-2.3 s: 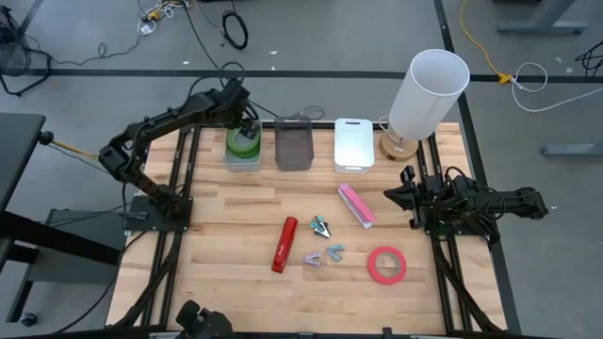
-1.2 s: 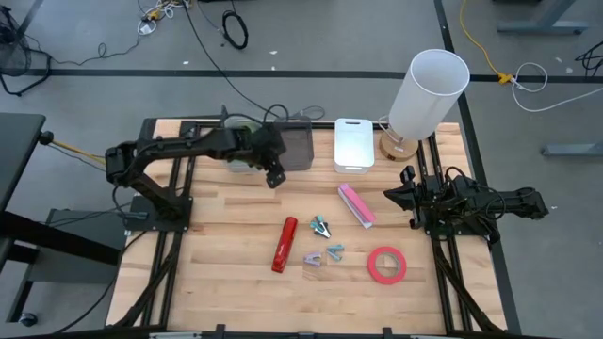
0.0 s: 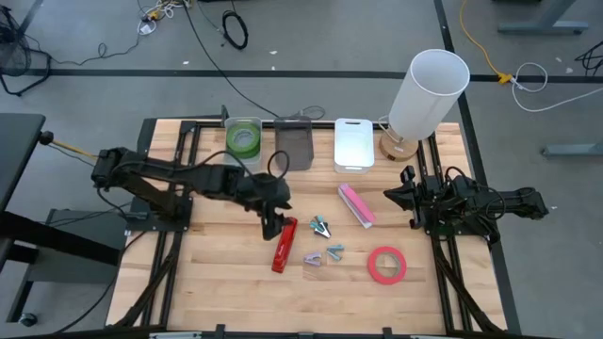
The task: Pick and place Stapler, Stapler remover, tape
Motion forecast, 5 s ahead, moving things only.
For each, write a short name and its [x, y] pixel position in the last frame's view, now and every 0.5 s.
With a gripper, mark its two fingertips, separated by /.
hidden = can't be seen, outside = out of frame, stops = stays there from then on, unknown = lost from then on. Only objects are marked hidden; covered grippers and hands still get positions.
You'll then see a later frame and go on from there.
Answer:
robot's left gripper: [291, 209]/[293, 224] [293, 215]/[294, 230] [289, 224]/[291, 237] [288, 224]/[290, 237] [273, 219]/[278, 232] [256, 213]/[267, 223] [266, 216]/[278, 224] [267, 223]/[286, 232] [278, 227]/[297, 234] [277, 232]/[296, 239] [276, 239]/[293, 246]

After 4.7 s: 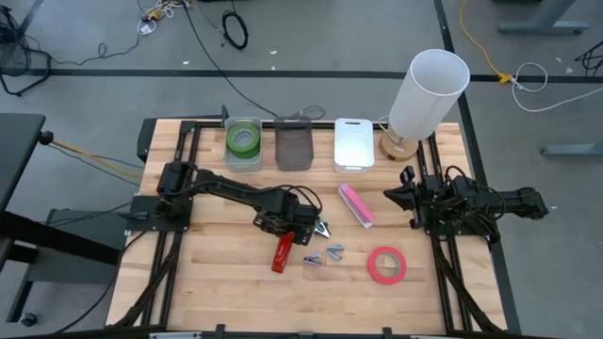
red stapler: [285, 245] [285, 245] [285, 245] [284, 244] [282, 238] [281, 230] [279, 212] [280, 186] [283, 155] [287, 127] [293, 128]
robot's left gripper: [276, 234]/[295, 241] [277, 240]/[291, 245] [279, 240]/[289, 244] [280, 240]/[289, 244] [278, 240]/[287, 244] [276, 225]/[285, 228] [273, 211]/[282, 214] [274, 179]/[283, 182] [272, 142]/[280, 145] [281, 124]/[288, 126] [287, 127]/[295, 129]

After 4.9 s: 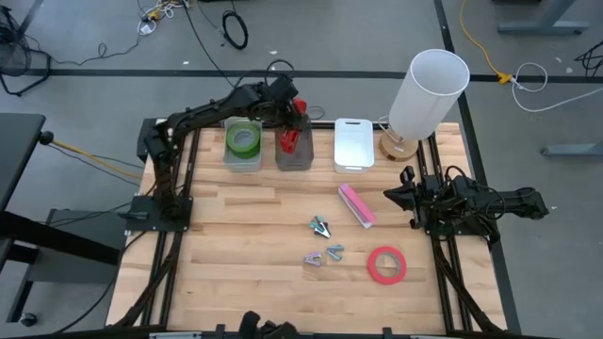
red stapler: [293, 126] [293, 137] [291, 138] [292, 141] stops
robot's left gripper: [288, 124]/[295, 126] [288, 134]/[295, 137] [286, 137]/[293, 140] [285, 138]/[294, 142] [285, 136]/[296, 140] [293, 125]/[303, 129] [307, 141]/[315, 150] [315, 160]/[318, 172] [322, 184]/[321, 198] [327, 206]/[324, 220] [323, 212]/[320, 226]

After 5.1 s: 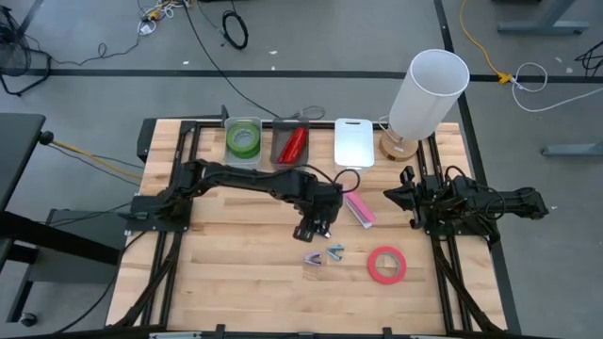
robot's left gripper: [321, 214]/[317, 227] [319, 215]/[314, 227] [326, 214]/[321, 226] [322, 222]/[316, 233] [323, 219]/[317, 231] [322, 221]/[316, 232] [319, 224]/[316, 231] [318, 224]/[316, 228] [317, 225]/[316, 227] [315, 225]/[315, 225] [308, 211]/[308, 211]

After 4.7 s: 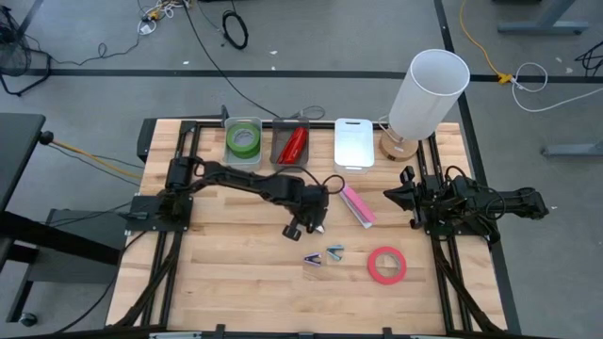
teal staple remover: hidden hidden hidden [340, 161] [347, 151] [356, 151] [360, 154] [351, 155] [345, 156] stops
robot's left gripper: [312, 221]/[312, 221] [306, 205]/[306, 205] [321, 193]/[321, 193] [332, 166]/[332, 166] [344, 152]/[344, 152] [351, 153]/[351, 154] [354, 155]/[354, 155] [347, 158]/[347, 158] [340, 158]/[340, 158] stops
robot's right gripper: [383, 194]/[383, 193] [383, 194]/[383, 193] [383, 194]/[383, 193] [383, 194]/[383, 193] [383, 194]/[383, 193] [383, 194]/[383, 193] [385, 187]/[384, 186] [390, 178]/[390, 177] [398, 165]/[398, 164] [388, 153]/[388, 152] [365, 153]/[369, 144]

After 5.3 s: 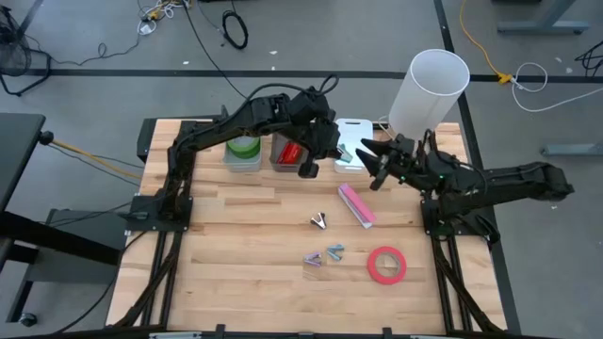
teal staple remover: [343, 153] [342, 154] [342, 154] [342, 153] [342, 153] [342, 153] [345, 150] [350, 146] [351, 144] hidden hidden
robot's left gripper: [339, 157]/[339, 158] [338, 158]/[338, 158] [338, 158]/[338, 158] [338, 157]/[337, 157] [338, 157]/[337, 158] [338, 154]/[337, 160] [336, 142]/[334, 154] stops
robot's right gripper: [355, 149]/[361, 140] [341, 144]/[345, 137] [338, 147]/[342, 142] [340, 145]/[340, 145] [339, 146]/[340, 146] [339, 146]/[340, 146] [341, 143]/[341, 143] [352, 138]/[352, 138] stops

